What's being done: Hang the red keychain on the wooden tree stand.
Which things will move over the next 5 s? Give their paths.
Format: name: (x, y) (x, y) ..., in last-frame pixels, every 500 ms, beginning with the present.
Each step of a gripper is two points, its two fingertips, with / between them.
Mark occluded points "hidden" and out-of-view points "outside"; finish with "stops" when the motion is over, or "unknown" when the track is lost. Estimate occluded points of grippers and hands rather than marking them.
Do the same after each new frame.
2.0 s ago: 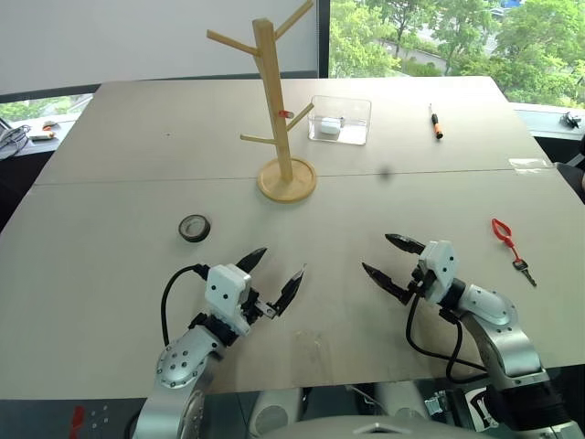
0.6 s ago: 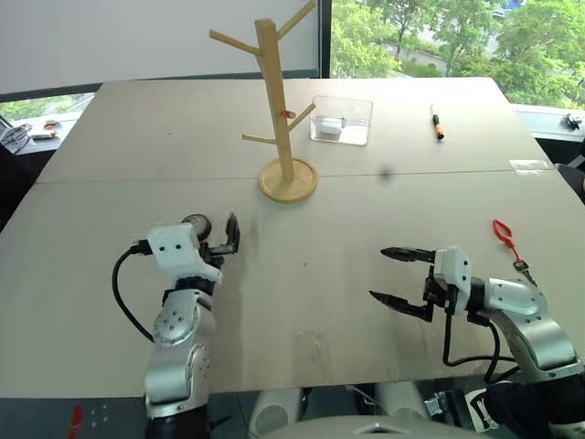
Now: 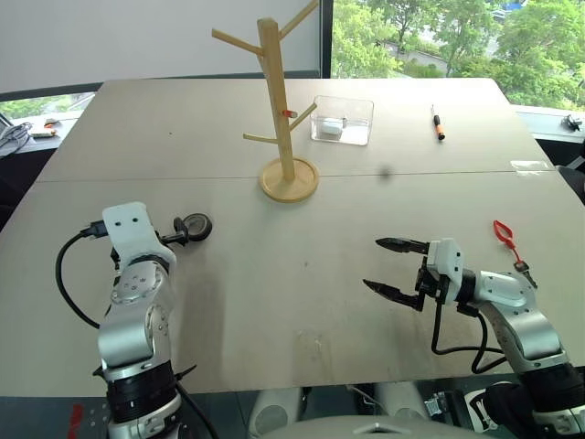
black tape roll: (195, 228) (195, 228) (195, 228) (195, 228) (182, 230) (137, 226) (32, 222) (14, 234) (28, 223) (41, 220) (60, 218)
left gripper: (131, 229)/(177, 219) (155, 234)/(190, 224) (163, 235)/(193, 225) (166, 234)/(192, 224) (165, 232)/(178, 228) (121, 229)/(133, 227) (16, 226)/(27, 225) (4, 238)/(13, 233) (14, 228)/(32, 220) (14, 220)/(35, 209) (4, 205)/(34, 188)
right gripper: (363, 280)/(375, 241) (358, 278)/(372, 241) (359, 276)/(373, 240) (359, 275)/(374, 239) (360, 274)/(375, 239) (359, 271)/(375, 236) (357, 266)/(374, 231) stops

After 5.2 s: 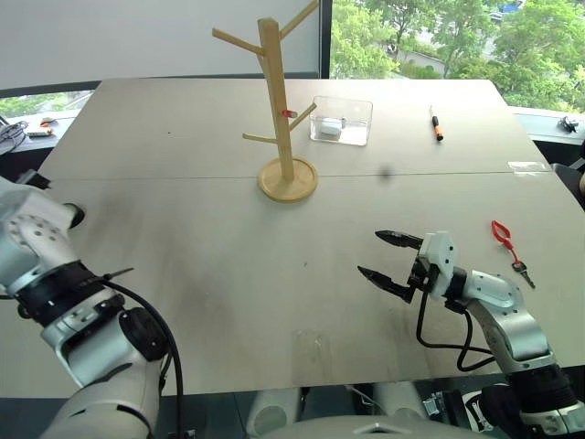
black tape roll: (68, 217) hidden (68, 220) (68, 220) (68, 220) (68, 220) (68, 220) (64, 220) (63, 220) (61, 222) (57, 224)
red keychain with key: (512, 250) (512, 250) (512, 250) (512, 250) (508, 248) (503, 242) (413, 173) (347, 138) (313, 132) (294, 133) (286, 137)
left gripper: (0, 199)/(33, 180) (147, 220)/(180, 234) (310, 261)/(327, 315) (323, 284)/(336, 340) (324, 280)/(340, 333) (323, 268)/(342, 319) (279, 176)/(314, 211) (238, 133)/(282, 155) (228, 126)/(273, 143) (225, 125)/(270, 140) (225, 123)/(270, 138)
right gripper: (357, 266)/(375, 232) (412, 244)/(423, 223) (478, 219)/(482, 212) (485, 238)/(505, 237) (488, 240)/(505, 238) (489, 235)/(499, 233) (406, 165)/(415, 158) (343, 133)/(349, 125) (312, 129)/(318, 121) (294, 130)/(300, 121) (285, 133)/(299, 115)

